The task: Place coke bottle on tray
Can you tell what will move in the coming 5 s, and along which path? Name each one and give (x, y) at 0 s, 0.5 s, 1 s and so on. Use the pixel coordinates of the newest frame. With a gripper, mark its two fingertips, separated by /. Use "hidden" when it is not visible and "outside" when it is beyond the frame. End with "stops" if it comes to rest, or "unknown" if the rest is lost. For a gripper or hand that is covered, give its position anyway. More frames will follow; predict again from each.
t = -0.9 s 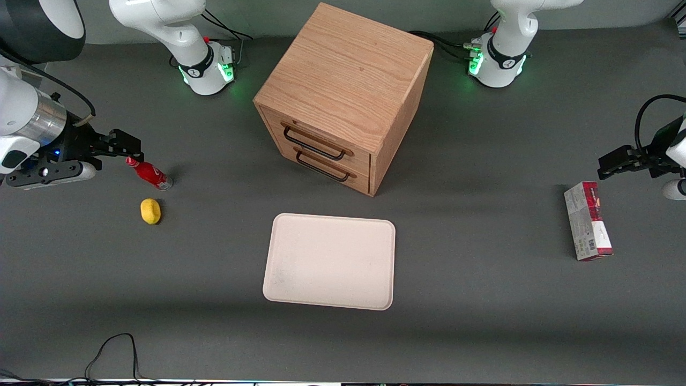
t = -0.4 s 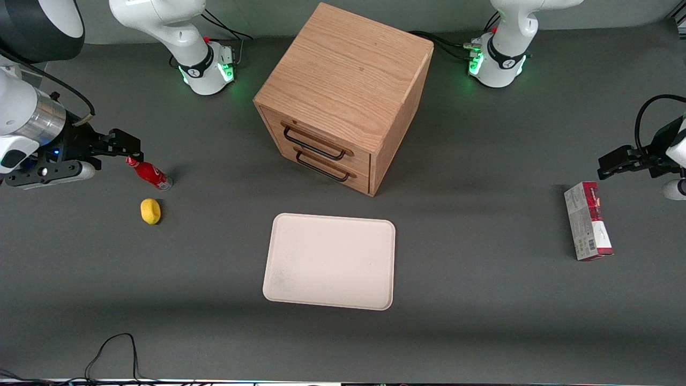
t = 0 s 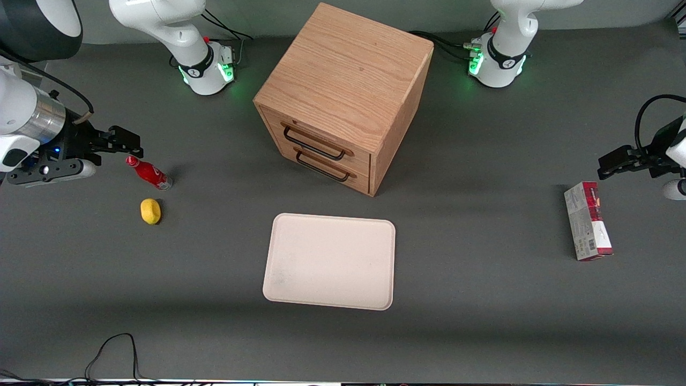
gripper: (102, 161)/(141, 154) (98, 157)/(137, 151) (82, 143)/(121, 138) (50, 114)/(84, 108) (57, 115)/(92, 108) (65, 120)/(99, 114) (99, 145)/(130, 139) (119, 163)/(149, 157) (119, 164)/(148, 160) (130, 165)/(142, 163) (131, 164)/(141, 162)

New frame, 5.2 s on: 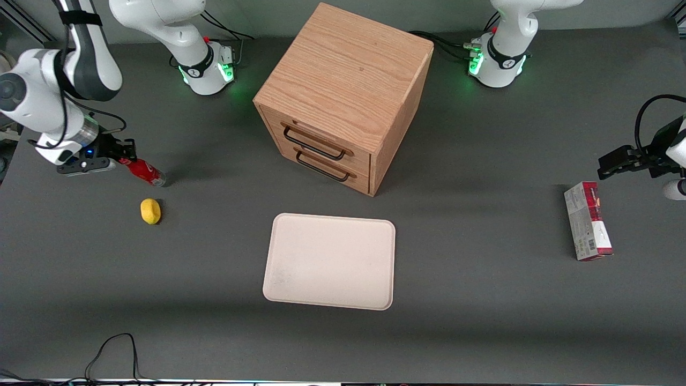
red coke bottle: (144, 170) (102, 161) (104, 182) (174, 224) (257, 273) (275, 280) stops
gripper: (124, 161)/(134, 160) (74, 149)/(87, 147) (72, 174)/(86, 171) (156, 220)/(168, 220) (240, 264)/(250, 267) (263, 270)/(273, 273) (262, 271)/(272, 274) (248, 270)/(278, 278) (225, 254)/(259, 261) (131, 201)/(169, 199) (95, 146)/(135, 139)

